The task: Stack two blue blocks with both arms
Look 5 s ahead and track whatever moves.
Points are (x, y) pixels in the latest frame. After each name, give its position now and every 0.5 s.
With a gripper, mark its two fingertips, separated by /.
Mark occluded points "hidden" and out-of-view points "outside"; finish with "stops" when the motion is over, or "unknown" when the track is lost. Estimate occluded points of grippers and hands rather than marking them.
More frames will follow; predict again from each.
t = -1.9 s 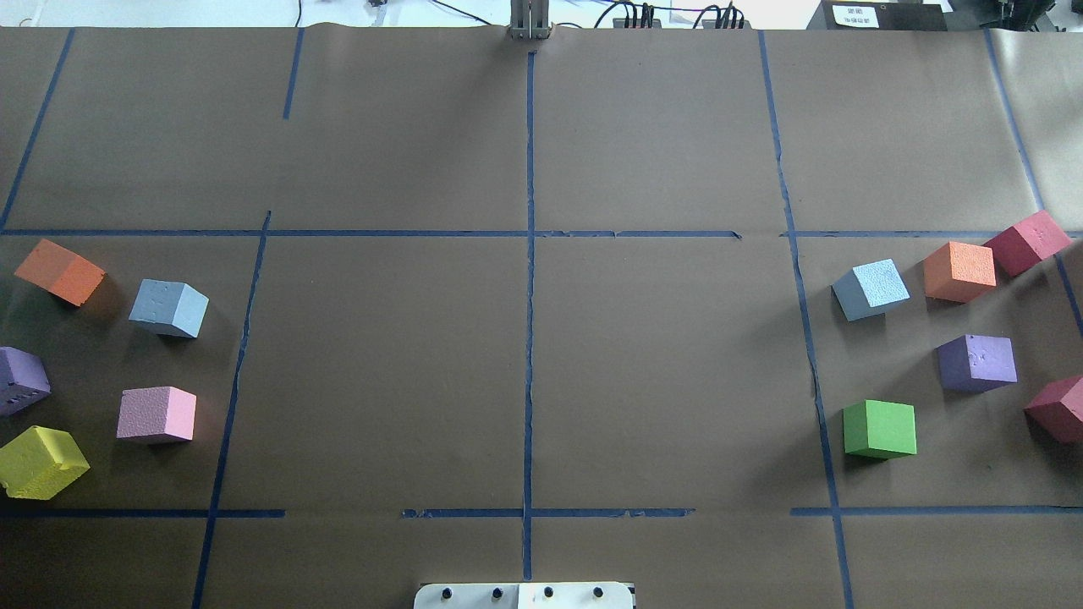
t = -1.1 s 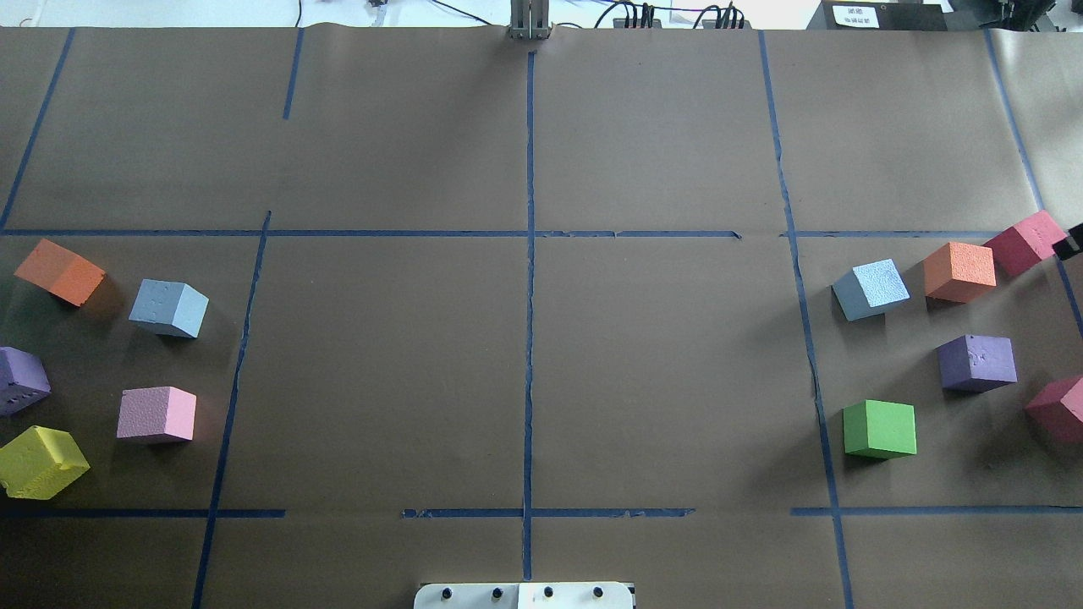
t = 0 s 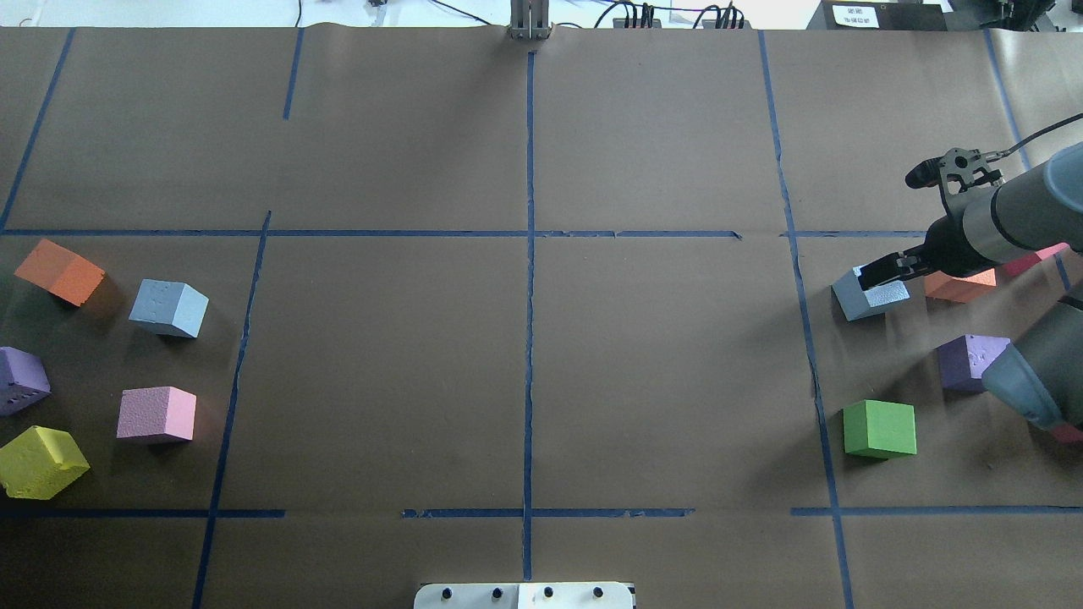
light blue block: (870, 289) (867, 289) (846, 274) (741, 267) (566, 276) (531, 283) stops
robot's left gripper: outside outside outside outside outside outside outside outside outside outside (14, 234)/(76, 244)
robot's right gripper: (859, 285)/(914, 271) (848, 308)/(902, 293) (844, 308)/(879, 297) (720, 274)/(755, 270) (532, 283)/(568, 286) (504, 303)/(541, 306) (488, 291)/(549, 296) (567, 195)/(635, 197) (887, 162)/(952, 147) outside outside

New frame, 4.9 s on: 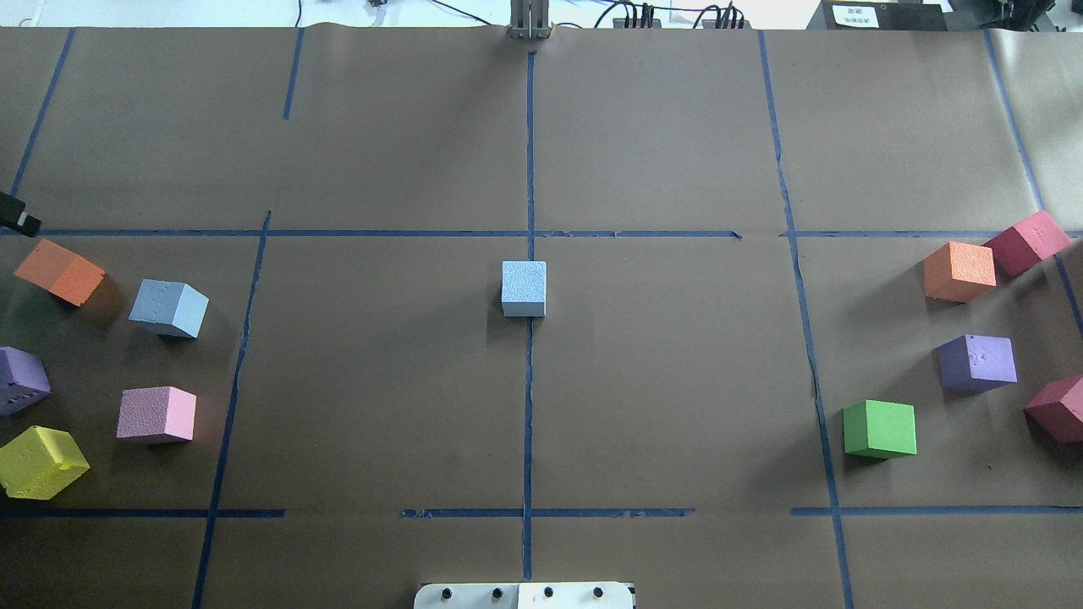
light blue block: (169, 308) (169, 308) (169, 308) (169, 308) (168, 306) (270, 257) (410, 234) (518, 253) (519, 264) stops
robot's left gripper: outside/(36, 229) (92, 263)/(153, 273) (122, 288)/(182, 297) (134, 299)/(193, 308) (154, 305)/(193, 311) (240, 261)/(280, 263) (415, 223)/(457, 222) (506, 261)/(547, 260) (504, 273)/(545, 272) (489, 273)/(542, 273) (455, 231)/(523, 231)

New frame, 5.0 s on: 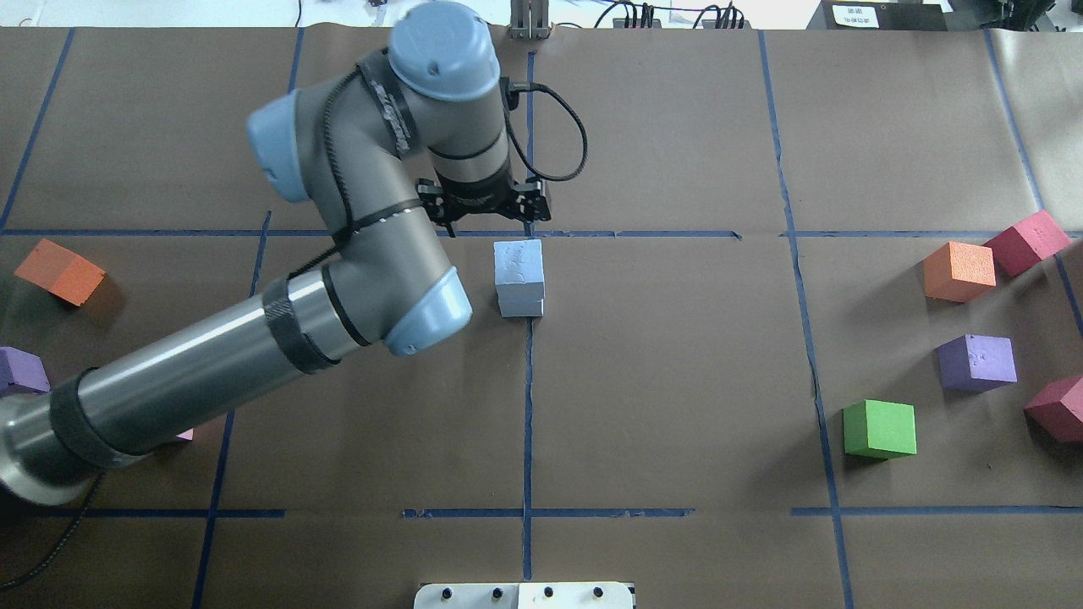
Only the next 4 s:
robot's left gripper: (455, 231)/(523, 231) (208, 156)/(277, 172) outside outside outside outside stops

